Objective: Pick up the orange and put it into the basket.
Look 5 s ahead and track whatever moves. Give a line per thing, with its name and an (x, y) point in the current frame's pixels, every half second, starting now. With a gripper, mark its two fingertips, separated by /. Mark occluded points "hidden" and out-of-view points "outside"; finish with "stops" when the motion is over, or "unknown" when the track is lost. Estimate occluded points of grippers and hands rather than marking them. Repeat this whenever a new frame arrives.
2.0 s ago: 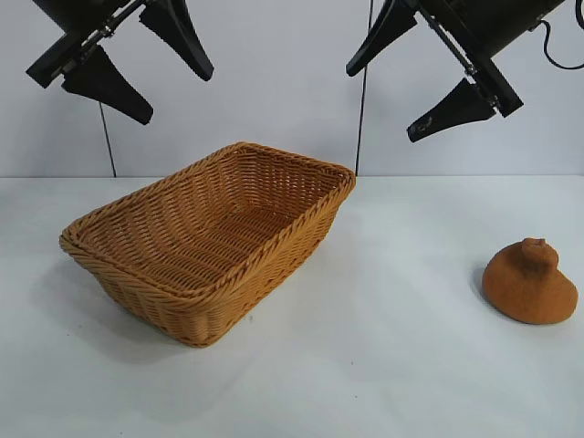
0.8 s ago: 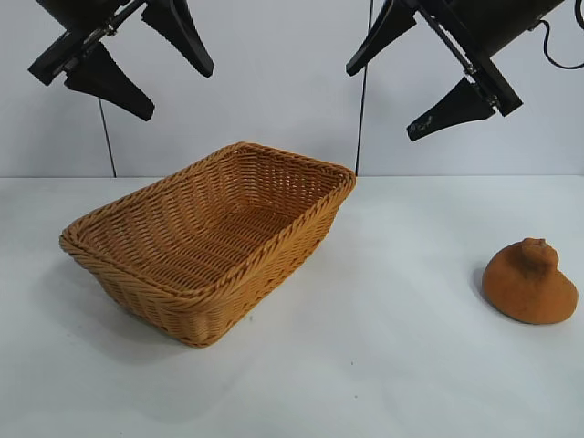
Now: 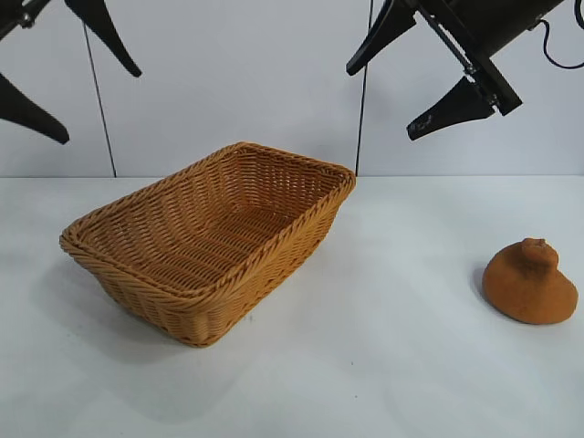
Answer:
woven wicker basket: (208, 242) (208, 242) (210, 242) (219, 241) (248, 186) (292, 242) (295, 272) (296, 280) stops
left gripper: (66, 140)/(139, 74) (52, 257)/(127, 200) (81, 311)/(137, 262) (113, 301)/(128, 265) (113, 212)/(132, 206) (145, 236)/(167, 237) (153, 259)/(175, 262) (112, 225)/(191, 211) (41, 131)/(126, 128) (4, 118)/(49, 117) outside

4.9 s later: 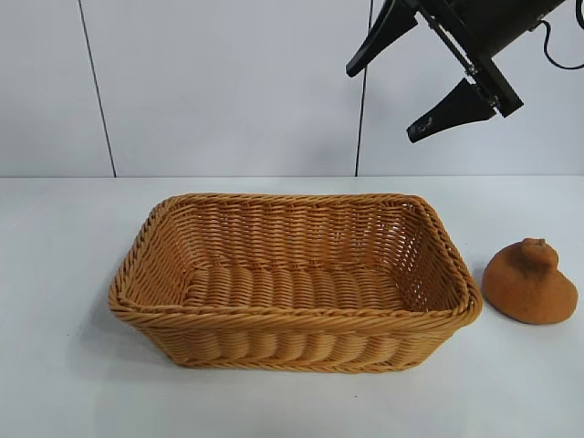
orange with knobbed top: (529, 283) (529, 283) (529, 283) (529, 283) (529, 283) (528, 284) (546, 244) (526, 141) (425, 88) (367, 140) (322, 225)
right gripper: (349, 73)/(411, 137) (349, 73)/(411, 137) (355, 65)/(418, 129) (436, 101)/(508, 138) (507, 155)/(574, 176) (502, 255)/(582, 277) (529, 242)/(582, 251) (515, 140)/(549, 143) (408, 87)/(453, 78) (343, 135)/(397, 129) (290, 215)/(353, 215)

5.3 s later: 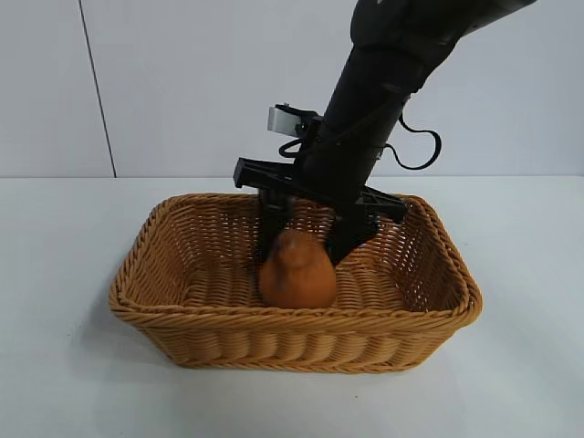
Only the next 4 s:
right gripper: (261, 260)/(328, 264) (302, 180)/(394, 189) (410, 112)/(499, 110) (526, 57)/(582, 50) outside outside outside outside outside

